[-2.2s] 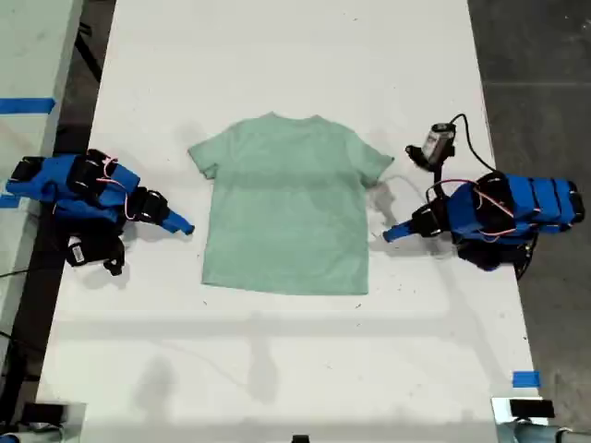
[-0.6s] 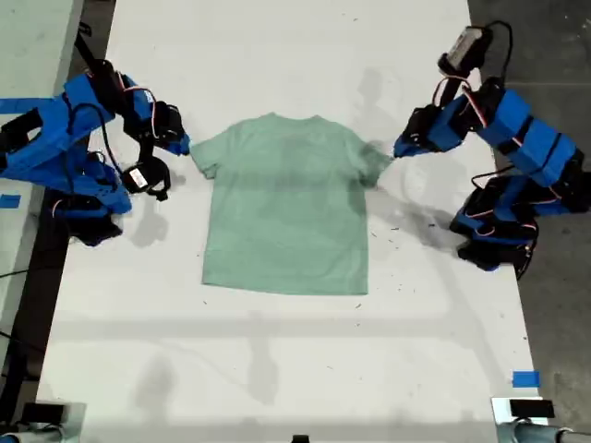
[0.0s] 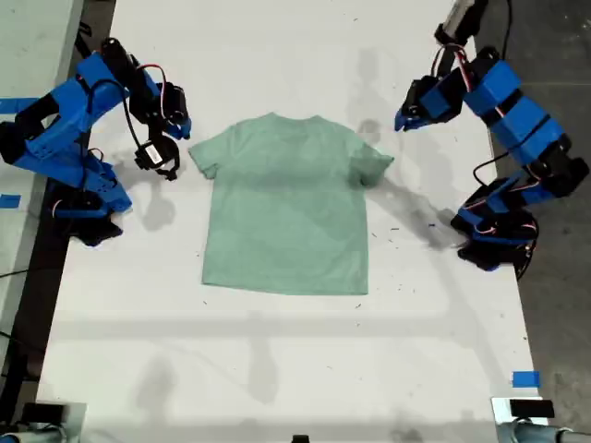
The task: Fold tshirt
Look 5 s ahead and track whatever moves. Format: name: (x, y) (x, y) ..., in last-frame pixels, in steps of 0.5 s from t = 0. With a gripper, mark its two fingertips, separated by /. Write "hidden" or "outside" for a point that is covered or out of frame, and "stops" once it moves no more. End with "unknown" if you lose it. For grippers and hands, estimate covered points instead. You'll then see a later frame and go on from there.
left gripper: (188, 136)/(186, 138) (193, 138)/(189, 139) (195, 139)/(191, 141) (193, 141)/(190, 143) (192, 143)/(189, 145) (192, 144)/(189, 146) (206, 142)/(191, 145) (239, 135)/(194, 140) (238, 149)/(209, 146) (223, 144)/(218, 146) (246, 146)/(231, 145)
right gripper: (396, 128)/(403, 129) (374, 140)/(410, 150) (376, 159)/(398, 164) (381, 157)/(386, 157) (356, 145)/(367, 147) (311, 144)/(338, 149) (300, 146)/(334, 153) (340, 153)/(368, 159) (339, 160)/(366, 165) (347, 162)/(373, 169) (354, 168)/(379, 174)

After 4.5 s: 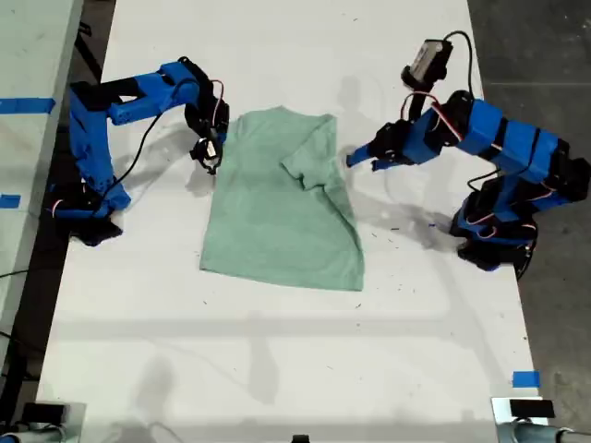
green t-shirt: (281, 201) (282, 202) (284, 203) (285, 204) (285, 204) (285, 204) (285, 204) (288, 204) (294, 207) (289, 206) (283, 205)
left gripper: (223, 144)/(218, 146) (246, 146)/(231, 145) (269, 148)/(244, 143) (293, 150)/(258, 142) (242, 184)/(207, 178) (211, 208)/(178, 202) (210, 213)/(178, 207) (208, 214)/(178, 208) (208, 216)/(178, 210) (209, 217)/(179, 211) (214, 219)/(184, 213)
right gripper: (347, 162)/(373, 169) (354, 168)/(379, 174) (360, 174)/(385, 180) (367, 180)/(391, 186) (371, 210)/(400, 212) (369, 233)/(402, 232) (359, 244)/(389, 243) (358, 251)/(373, 251) (365, 250)/(370, 250) (337, 243)/(342, 243) (314, 238)/(329, 237)

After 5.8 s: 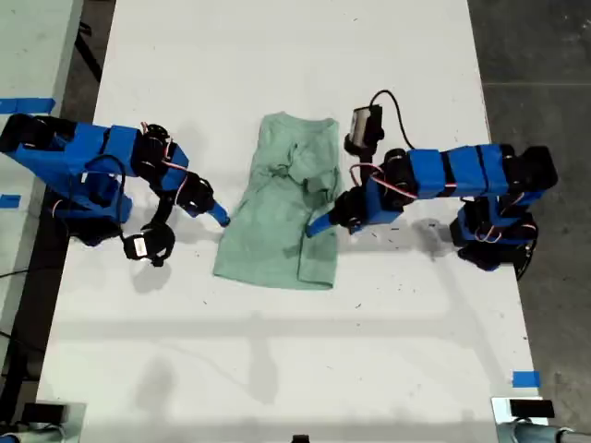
left gripper: (227, 223)/(195, 216) (240, 237)/(211, 232) (232, 236)/(221, 234) (220, 231)/(215, 232) (266, 245)/(261, 245) (271, 247)/(245, 239) (257, 249)/(230, 240) (243, 250)/(215, 241) (247, 263)/(227, 258) (250, 265)/(235, 261) (248, 267)/(244, 267)
right gripper: (307, 234)/(350, 231) (309, 233)/(352, 231) (318, 233)/(359, 233) (326, 230)/(365, 233) (329, 231)/(367, 234) (326, 236)/(364, 238) (316, 246)/(354, 246) (306, 256)/(344, 254) (274, 276)/(305, 269) (269, 283)/(291, 279) (296, 280)/(300, 280)

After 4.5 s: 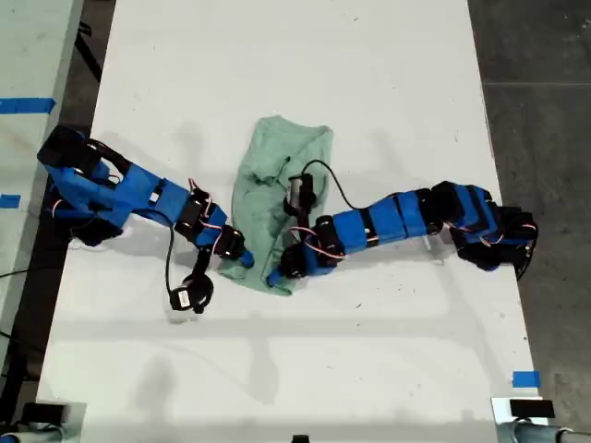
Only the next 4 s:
green t-shirt: (277, 206) (278, 207) (288, 235) (290, 216) (294, 193) (295, 187) stops
left gripper: (250, 265)/(235, 261) (248, 267)/(244, 267) (265, 279)/(261, 280) (267, 219)/(263, 220) (271, 176)/(268, 177) (283, 155)/(258, 148) (237, 156)/(223, 153) (194, 194)/(188, 195) (193, 201)/(180, 204)
right gripper: (269, 283)/(291, 279) (296, 280)/(300, 280) (316, 295)/(319, 295) (315, 238)/(319, 239) (326, 191)/(330, 191) (318, 182)/(346, 177) (356, 192)/(387, 191) (384, 223)/(399, 225) (387, 231)/(407, 230)

